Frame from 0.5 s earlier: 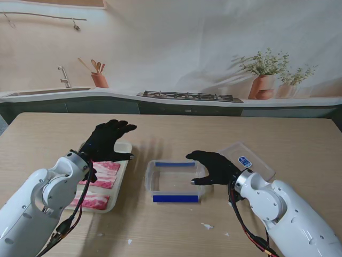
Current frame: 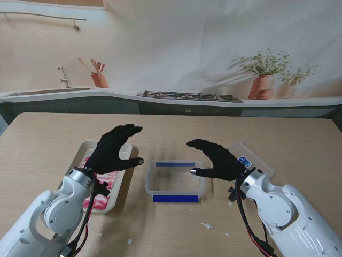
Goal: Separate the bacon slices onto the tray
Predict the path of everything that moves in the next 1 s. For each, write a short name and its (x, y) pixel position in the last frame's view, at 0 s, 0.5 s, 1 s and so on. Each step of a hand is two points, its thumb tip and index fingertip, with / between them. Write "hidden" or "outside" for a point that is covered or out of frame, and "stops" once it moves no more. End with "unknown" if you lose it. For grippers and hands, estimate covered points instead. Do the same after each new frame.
left black-gloved robot hand: (143, 161)/(142, 128) (143, 167)/(140, 134) (142, 167)/(139, 136)
right black-gloved robot hand: (192, 171)/(188, 144) (190, 162)/(188, 138) (186, 162)/(185, 140)

